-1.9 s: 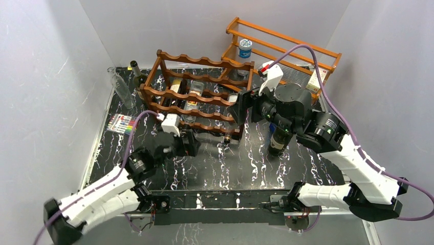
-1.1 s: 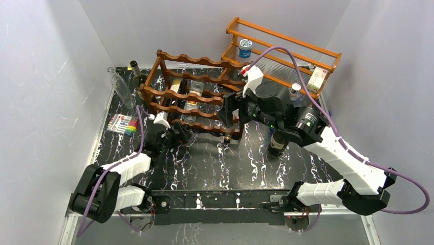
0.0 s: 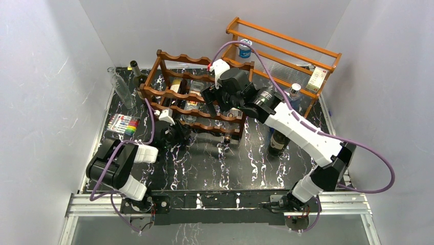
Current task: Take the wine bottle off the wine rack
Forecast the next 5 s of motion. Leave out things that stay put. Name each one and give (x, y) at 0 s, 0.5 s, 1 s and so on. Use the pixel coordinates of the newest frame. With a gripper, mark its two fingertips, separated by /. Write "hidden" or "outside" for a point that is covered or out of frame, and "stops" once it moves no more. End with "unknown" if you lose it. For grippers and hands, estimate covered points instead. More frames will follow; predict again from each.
clear square liquor bottle: (193, 100) (191, 109) (186, 119) (181, 126) (178, 132) (176, 138) (173, 142) (171, 145) (171, 147) (187, 149) (206, 149)
robot's left gripper: (187, 131)/(190, 131) (182, 132)/(186, 131) (179, 142)/(183, 141) (172, 147)/(176, 146) (166, 148)/(170, 146) (164, 150)/(168, 149) (160, 148)/(164, 146) (155, 143)/(159, 141) (154, 143)/(158, 141) (148, 129)/(167, 122) (149, 128)/(168, 123)
robot's right gripper: (208, 107)/(226, 96) (209, 107)/(226, 96) (212, 105)/(228, 95) (212, 105)/(228, 95) (198, 106)/(213, 89) (185, 152)/(187, 131) (169, 156)/(174, 135) (160, 152)/(170, 133) (162, 149)/(172, 136) (180, 152)/(191, 139) (216, 154)/(230, 144)

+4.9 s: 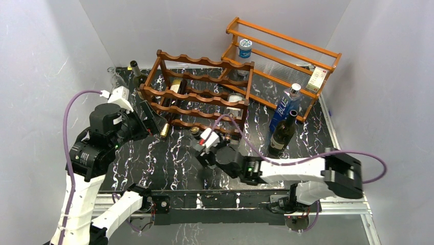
clear square liquor bottle: (202, 150) (222, 147) (242, 145) (249, 145) stops
brown wine bottle with gold cap: (174, 95) (174, 95) (174, 95) (174, 95) (174, 95) (174, 95) (174, 95) (174, 99) (172, 105) (169, 111) (165, 118)
robot's left gripper: (147, 126)/(166, 120) (152, 129)/(171, 124) (157, 142)/(174, 135) (161, 141)/(177, 133) (158, 136)/(171, 128) (159, 134)/(171, 128) (166, 131)/(173, 128) (169, 133)/(171, 131) (168, 137)/(170, 135) (163, 141)/(166, 138) (154, 145)/(157, 142)
robot's right gripper: (195, 151)/(208, 139) (230, 148)/(244, 140) (238, 139)/(253, 135) (237, 136)/(257, 131) (241, 136)/(261, 130) (240, 135)/(259, 123) (226, 122)/(244, 105) (192, 113)/(206, 95) (190, 102)/(201, 84) stops

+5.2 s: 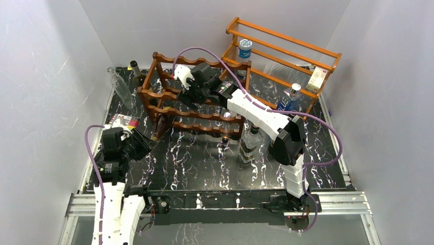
brown wine bottle with gold cap: (163, 121) (161, 126) (164, 131) (163, 136) (161, 141) (159, 142) (160, 139) (162, 137) (168, 136) (184, 135) (198, 132)
dark wooden wine rack: (195, 95) (193, 97) (199, 99) (201, 100) (208, 96) (212, 93) stops
clear round bottle with copper cap: (229, 114) (228, 114) (234, 120) (237, 122) (239, 121) stops
robot's left gripper: (153, 146)/(156, 143) (149, 150)/(153, 147) (157, 155)/(160, 152) (152, 160)/(156, 158) (145, 160)/(149, 157) (140, 153)/(145, 150) (138, 137)/(143, 135) (141, 124)/(146, 123) (141, 122)/(146, 120) (142, 105)/(162, 102) (142, 104)/(162, 102)
robot's right gripper: (189, 104)/(199, 87) (188, 107)/(195, 93) (193, 112)/(198, 99) (194, 112)/(199, 100) (200, 105)/(206, 94) (192, 102)/(202, 85) (169, 120)/(178, 100) (147, 140)/(153, 122) (143, 133)/(149, 122) (166, 129)/(175, 121) (186, 126)/(196, 118)

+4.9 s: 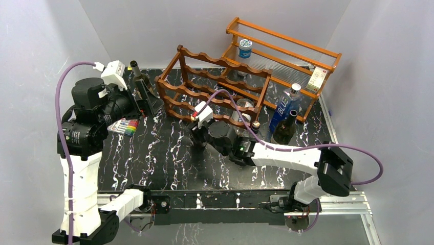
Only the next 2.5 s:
robot's left gripper: (143, 104)/(163, 102) (145, 102)/(164, 101) (144, 101)/(164, 101) (148, 93)/(168, 95) (155, 59)/(175, 66) (126, 47)/(153, 59)
robot's right gripper: (189, 126)/(199, 118) (192, 121)/(202, 115) (188, 122)/(201, 113) (189, 115)/(208, 102) (263, 52)/(290, 51) (311, 64)/(342, 68)

